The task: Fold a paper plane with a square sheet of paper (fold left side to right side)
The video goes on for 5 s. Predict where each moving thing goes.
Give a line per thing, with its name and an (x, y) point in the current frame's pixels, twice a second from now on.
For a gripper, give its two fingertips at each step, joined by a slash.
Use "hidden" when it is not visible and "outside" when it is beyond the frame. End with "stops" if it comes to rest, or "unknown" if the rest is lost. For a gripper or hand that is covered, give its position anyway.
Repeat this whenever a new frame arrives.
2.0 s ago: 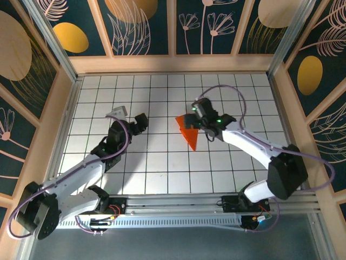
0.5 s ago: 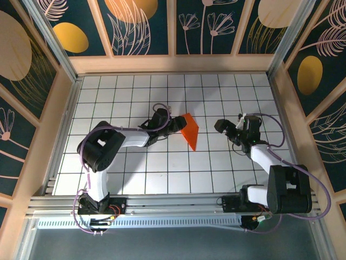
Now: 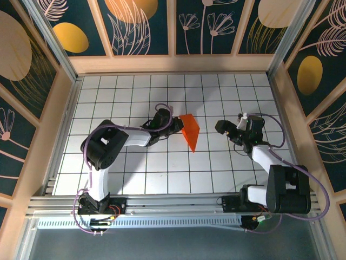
orange folded paper: (190, 130) (182, 135) (183, 141) (184, 139) (184, 140) (185, 141) stops
robot's left gripper: (182, 124)/(182, 124) (176, 129)/(176, 129) (178, 133)/(178, 133) (177, 132)/(177, 132) (176, 133)/(176, 133) (172, 132)/(175, 132) (173, 138)/(179, 141) (184, 149)/(193, 155) (178, 150)/(185, 156) (182, 152)/(183, 153) (183, 154)/(183, 154)
robot's right gripper: (216, 125)/(227, 132) (204, 130)/(211, 132) (189, 137)/(195, 136) (188, 136)/(191, 135) (188, 131)/(190, 130) (190, 129)/(190, 129) (192, 132)/(192, 132) (192, 131)/(192, 131) (192, 132)/(192, 132) (193, 132)/(193, 132) (205, 130)/(209, 132)

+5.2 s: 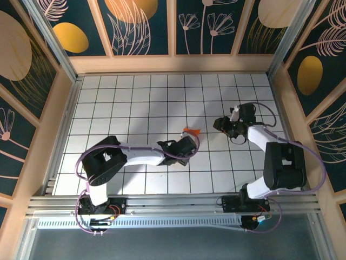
robot's left gripper: (184, 152)/(184, 152) (186, 149)/(186, 149) (190, 150)/(190, 150) (190, 151)/(190, 151) (190, 150)/(190, 150) (189, 152)/(190, 151) (186, 148)/(189, 145) (186, 145)/(187, 144) stops
robot's right gripper: (214, 126)/(219, 130) (210, 132)/(217, 135) (198, 135)/(203, 137) (194, 134)/(197, 137) (192, 137)/(196, 140) (191, 137)/(194, 140) (191, 138)/(194, 140) (191, 138)/(194, 140) (191, 138)/(194, 140) (192, 137)/(197, 140) (194, 137)/(194, 137)

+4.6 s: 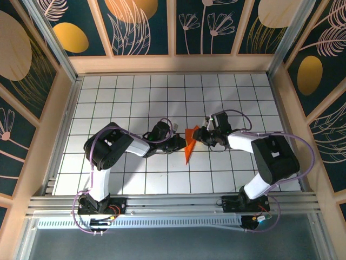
robot's left gripper: (187, 145)/(187, 145) (186, 145)/(186, 145) (187, 145)/(187, 145) (187, 145)/(187, 145) (180, 138)/(181, 138) (192, 143)/(192, 143) (190, 149)/(190, 149) stops

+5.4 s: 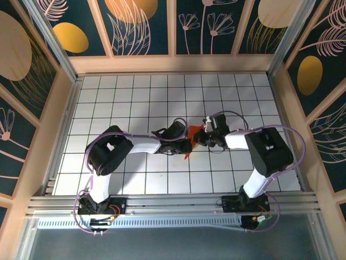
robot's left gripper: (190, 150)/(190, 150) (189, 149)/(189, 149) (189, 149)/(189, 149) (190, 149)/(190, 149) (190, 149)/(190, 149) (188, 148)/(189, 147) (191, 150)/(191, 150) (190, 153)/(190, 153) (190, 155)/(190, 155) stops
robot's right gripper: (194, 139)/(194, 139) (199, 133)/(199, 133) (204, 126)/(204, 126) (206, 120)/(206, 120) (190, 142)/(190, 142) stops

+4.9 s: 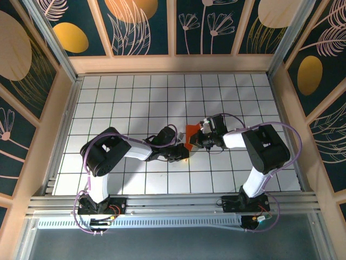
robot's left gripper: (189, 157)/(190, 157) (188, 159)/(189, 159) (186, 161)/(186, 161) (189, 152)/(189, 152) (188, 155)/(188, 155) (188, 155)/(188, 155) (192, 149)/(192, 149) (192, 149)/(192, 149) (191, 150)/(191, 150) (189, 154)/(189, 154) (188, 158)/(188, 158)
robot's right gripper: (189, 143)/(189, 143) (189, 143)/(189, 143) (189, 143)/(189, 143) (189, 143)/(189, 143) (189, 142)/(189, 142) (192, 135)/(192, 135) stops

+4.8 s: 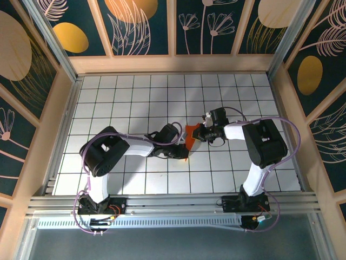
orange folded paper: (191, 138) (191, 138) (192, 135) (192, 135) (192, 135) (188, 131) (185, 127) (181, 123) (179, 127) (176, 131) (175, 133)
robot's left gripper: (188, 156)/(188, 156) (187, 161)/(187, 161) (184, 159)/(184, 159) (162, 131)/(167, 129) (149, 126)/(156, 124) (146, 128)/(154, 126) (135, 122)/(148, 117) (120, 122)/(137, 115) (119, 123)/(136, 116) stops
robot's right gripper: (193, 137)/(193, 137) (193, 137)/(193, 137) (193, 133)/(194, 133) (194, 121)/(203, 123) (185, 133)/(197, 132) (193, 133)/(193, 133) (197, 120)/(197, 120) (186, 121)/(186, 121) (180, 126)/(180, 126) (179, 129)/(179, 129) (180, 131)/(180, 131)

